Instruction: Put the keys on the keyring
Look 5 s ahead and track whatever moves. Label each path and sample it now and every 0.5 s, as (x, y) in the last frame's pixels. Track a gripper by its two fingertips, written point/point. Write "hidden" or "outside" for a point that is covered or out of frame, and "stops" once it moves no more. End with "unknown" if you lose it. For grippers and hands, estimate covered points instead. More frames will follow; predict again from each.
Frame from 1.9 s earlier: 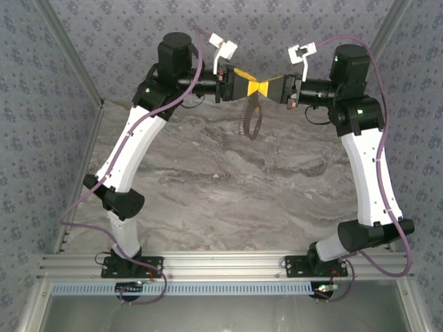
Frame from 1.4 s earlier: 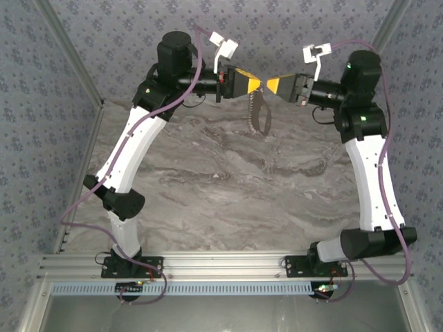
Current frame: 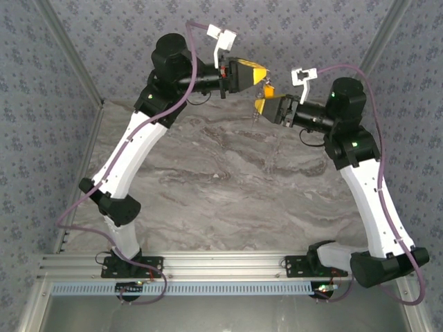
metal keyring plate with small rings: (260, 102) (264, 103) (260, 104) (261, 105) (258, 104) (254, 104) stops
key with yellow tag: (269, 92) (268, 91) (270, 89) (272, 85) (269, 80) (266, 80) (262, 88) (257, 94) (264, 88) (262, 81) (264, 79)
robot's left gripper: (265, 72)/(265, 72) (264, 72)/(264, 72) (264, 72)/(264, 72) (259, 75)/(259, 75) (257, 76)/(257, 76) (253, 72)/(253, 72) (250, 74)/(250, 74) stops
robot's right gripper: (257, 103)/(262, 101) (264, 99)/(271, 97) (266, 96)/(269, 96) (271, 97)/(271, 97) (271, 93)/(271, 93) (264, 85)/(264, 85) (264, 96)/(264, 96) (254, 105)/(254, 105) (265, 96)/(265, 96) (260, 89)/(260, 89) (260, 87)/(260, 87)

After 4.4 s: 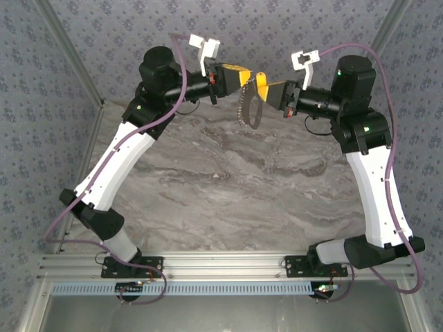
metal keyring plate with small rings: (251, 104) (253, 103) (255, 102) (257, 101) (258, 105) (259, 114) (254, 134) (247, 144) (235, 157) (228, 164) (227, 165)
key with yellow tag: (262, 81) (264, 79) (264, 77) (260, 76) (263, 79) (263, 93) (256, 117) (247, 131) (226, 156) (215, 174) (214, 177)
robot's left gripper: (248, 73)/(248, 73) (248, 74)/(248, 74) (249, 75)/(249, 75) (248, 75)/(248, 75) (247, 76)/(247, 76) (238, 79)/(244, 83) (204, 91)/(214, 94) (194, 105)/(205, 107) (191, 112)/(201, 113) (191, 117)/(203, 118) (169, 122)/(191, 122)
robot's right gripper: (260, 90)/(261, 90) (260, 86)/(260, 86) (265, 85)/(265, 85) (256, 85)/(257, 85) (264, 92)/(264, 92) (264, 96)/(264, 96) (255, 124)/(256, 125) (249, 134)/(250, 135) (226, 158)/(226, 158) (204, 179)/(217, 181) (260, 138)/(279, 144)

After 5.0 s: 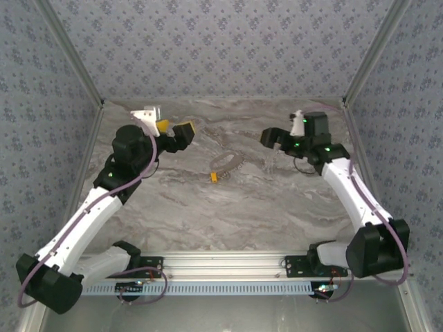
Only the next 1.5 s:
robot's left gripper: (168, 122)/(190, 123) (127, 146)/(153, 143) (116, 169)/(140, 163) (127, 160)/(150, 158)
robot's right gripper: (261, 137)/(281, 144) (313, 154)/(335, 166) (307, 159)/(330, 166) (298, 156)/(321, 160)

